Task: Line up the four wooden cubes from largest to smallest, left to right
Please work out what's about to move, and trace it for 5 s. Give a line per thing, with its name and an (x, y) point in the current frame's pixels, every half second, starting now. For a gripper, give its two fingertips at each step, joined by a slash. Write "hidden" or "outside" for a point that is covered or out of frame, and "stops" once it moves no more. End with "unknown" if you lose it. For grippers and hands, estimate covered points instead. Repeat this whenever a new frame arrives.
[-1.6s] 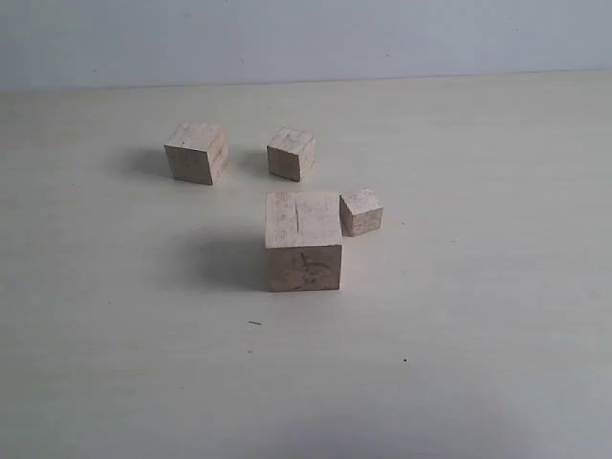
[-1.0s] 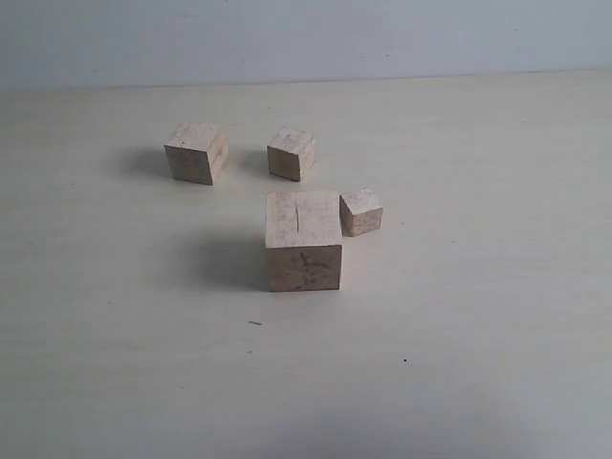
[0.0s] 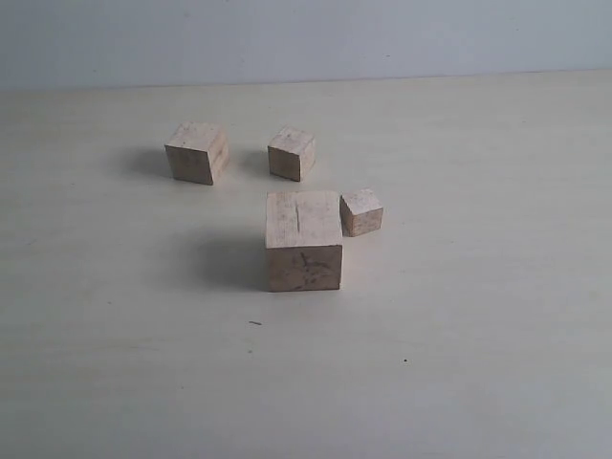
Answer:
robot's right gripper: outside outside outside (388, 60)/(388, 60) (461, 83)/(461, 83) (373, 157)/(373, 155) (320, 171)/(332, 116) (302, 229)/(309, 169) (294, 244)/(303, 189) (285, 164)/(322, 119) (278, 216)/(339, 173)

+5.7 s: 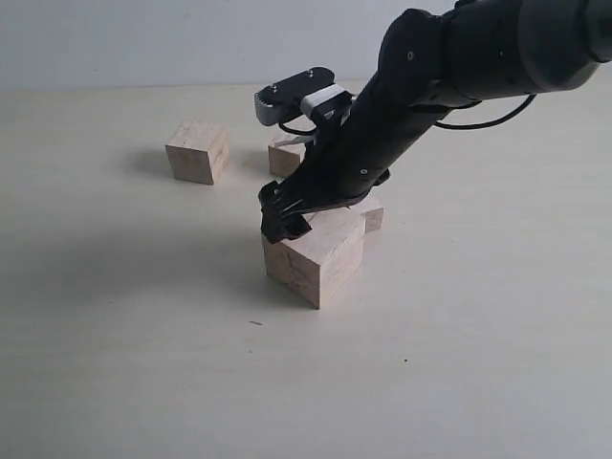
largest wooden cube: (313, 248) (301, 257) (299, 257) (302, 251) (300, 210) (274, 125) (254, 178) (239, 217) stops
robot's right gripper: (268, 235)/(330, 197) (254, 263)/(311, 213) (272, 290)/(323, 236) (287, 287)/(327, 237) (287, 247)/(324, 195) (268, 153)/(291, 104) (226, 236)/(230, 181) (244, 249)/(250, 196) (243, 247)/(250, 194) (239, 243)/(248, 189) (240, 239)/(249, 173)

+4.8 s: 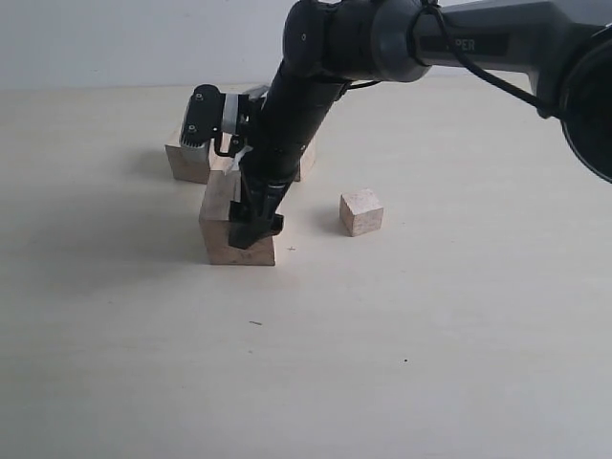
second-largest wooden cube: (197, 152) (197, 152) (197, 152) (197, 152) (197, 152) (197, 152) (197, 152) (197, 152) (193, 141) (184, 90) (226, 48)
robot's right gripper: (236, 246)/(247, 180) (244, 237)/(251, 170) (218, 223)/(234, 156) (206, 144)/(241, 86) (176, 90)/(218, 41) (160, 95)/(200, 51) (167, 126)/(203, 83) (177, 146)/(209, 100) (189, 154)/(210, 125) (178, 109)/(191, 73) (203, 44)/(219, 7)

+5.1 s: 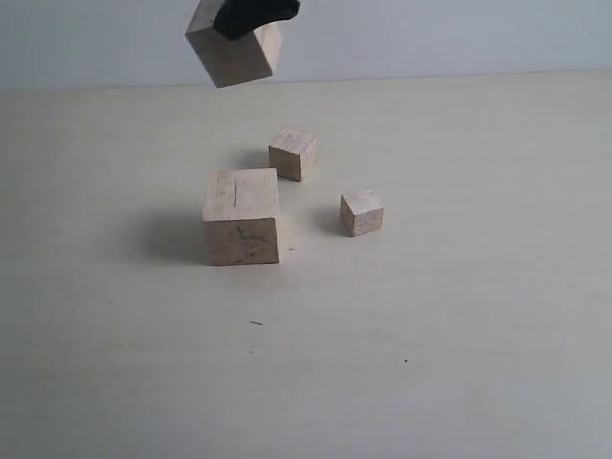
second-largest wooden cube: (234, 40) (339, 59) (334, 116) (328, 172) (317, 204) (311, 216) stops
robot's right gripper: (220, 30)/outside (322, 55)/(335, 10) (361, 135)/(368, 97) (329, 172)/(336, 140) (315, 202)/(312, 165) (314, 221)/(312, 186) (307, 212)/(307, 175) (304, 169)/(310, 130) (309, 106)/(331, 70) (304, 117)/(328, 87) (278, 141)/(298, 109)

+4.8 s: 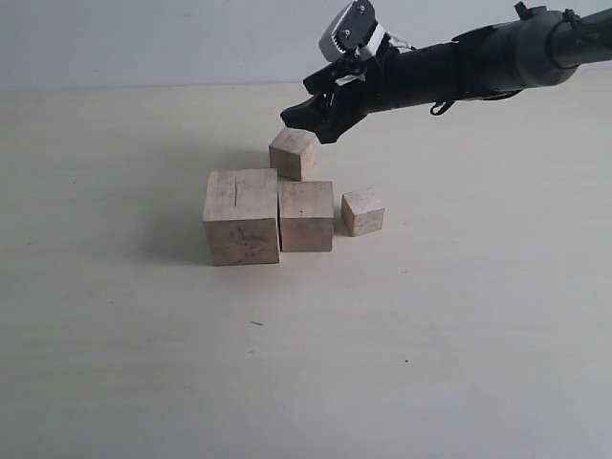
second-smallest wooden cube: (292, 154) (292, 154) (292, 155) (303, 143) (344, 137) (378, 180) (397, 201) (392, 199) (371, 213) (357, 215) (350, 215)
smallest wooden cube: (361, 212) (361, 212) (361, 212) (361, 212) (361, 212) (367, 220) (364, 245) (363, 252) (361, 262) stops
robot's right gripper: (284, 120)/(305, 89) (282, 149)/(302, 116) (284, 159)/(304, 130) (298, 146)/(314, 118) (332, 135)/(355, 112) (363, 179)/(388, 159) (385, 207)/(408, 189) (387, 184)/(393, 153) (373, 221)/(363, 192) (363, 221)/(355, 192) (355, 221)/(348, 191)

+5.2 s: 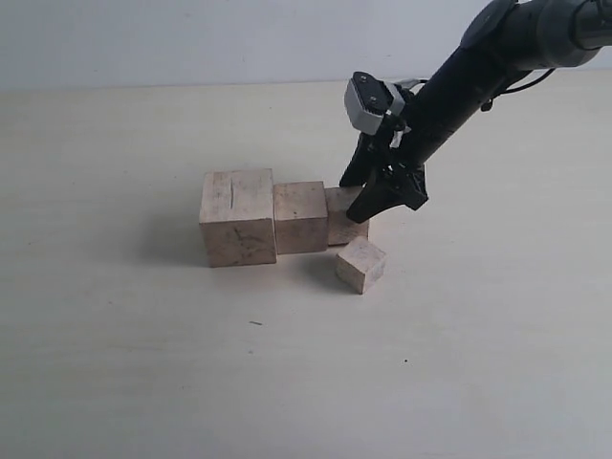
robot's right gripper: (351, 222)/(345, 193) (343, 225)/(340, 198) (343, 226)/(341, 199) (343, 209)/(344, 177) (375, 191)/(394, 162) (374, 211)/(395, 184) (361, 215)/(384, 192) (375, 202)/(400, 178) (401, 114)/(402, 114) (383, 211)/(384, 211) (346, 265)/(397, 232)

